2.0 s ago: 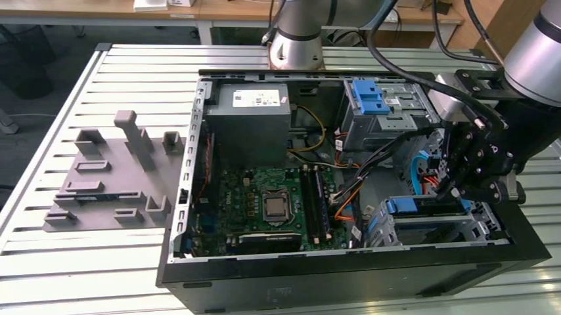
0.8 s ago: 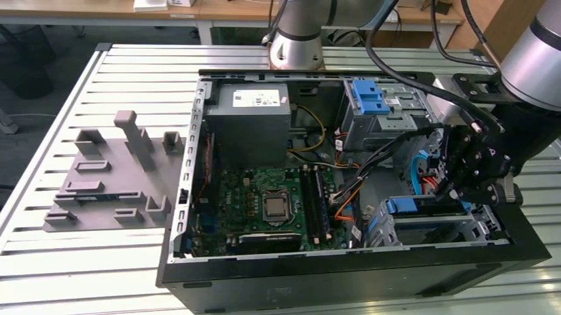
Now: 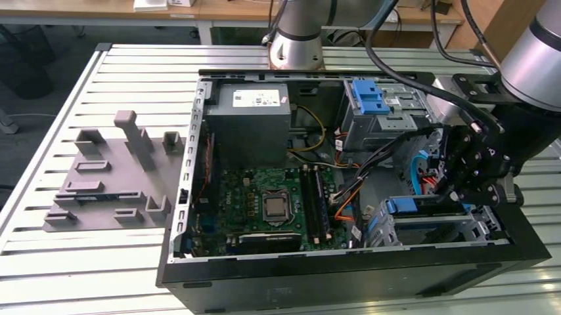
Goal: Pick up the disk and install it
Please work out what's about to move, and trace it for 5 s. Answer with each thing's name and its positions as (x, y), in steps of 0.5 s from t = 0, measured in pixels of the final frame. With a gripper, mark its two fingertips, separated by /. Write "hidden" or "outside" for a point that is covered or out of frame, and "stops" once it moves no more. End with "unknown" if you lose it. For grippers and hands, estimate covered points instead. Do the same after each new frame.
gripper: (442, 194)/(446, 201) (443, 191)/(448, 200) (446, 188)/(450, 197) (448, 192)/(448, 192) (448, 192)/(448, 192) (448, 192)/(448, 192) (447, 192)/(448, 192) (444, 192)/(445, 193) (444, 191)/(444, 192) (443, 190)/(443, 190) (436, 190)/(436, 190)

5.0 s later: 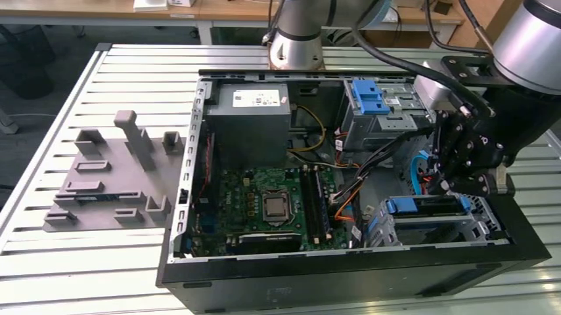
gripper: (436, 190)/(436, 190) (436, 188)/(436, 189) (438, 185)/(438, 185) (435, 184)/(435, 185) (435, 183)/(435, 183) (436, 178)/(437, 179) (435, 175)/(435, 176) (435, 173)/(435, 173) (435, 169)/(435, 169) (435, 165)/(435, 165) (435, 160)/(435, 161)

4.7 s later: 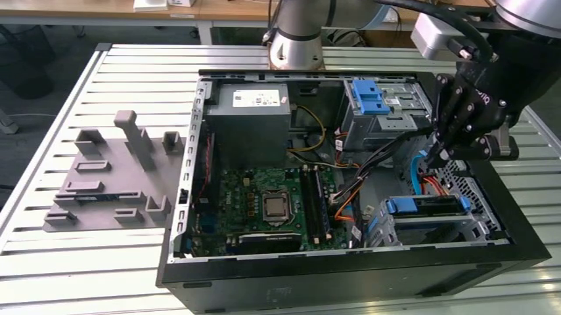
gripper: (435, 163)/(435, 163) (435, 158)/(435, 159) (434, 156)/(434, 156) (431, 153)/(433, 156) (430, 154)/(432, 159) (428, 154)/(432, 163) (427, 157)/(431, 166) (426, 162)/(430, 171) (426, 167)/(428, 171) stops

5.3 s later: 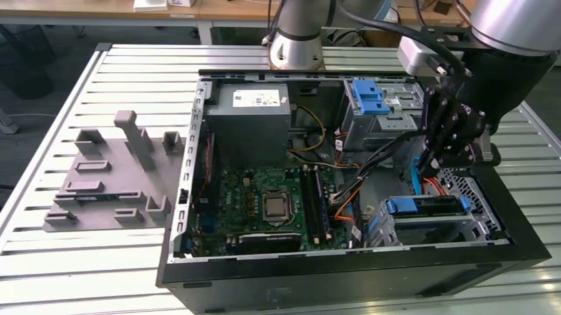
gripper: (426, 169)/(427, 172) (427, 169)/(428, 173) (426, 174)/(428, 177) (426, 174)/(428, 178) (426, 176)/(428, 180) (427, 179)/(429, 183) (427, 180)/(428, 184) (427, 182)/(428, 186) (427, 182)/(428, 186) (427, 186)/(429, 190) (427, 189)/(429, 193)

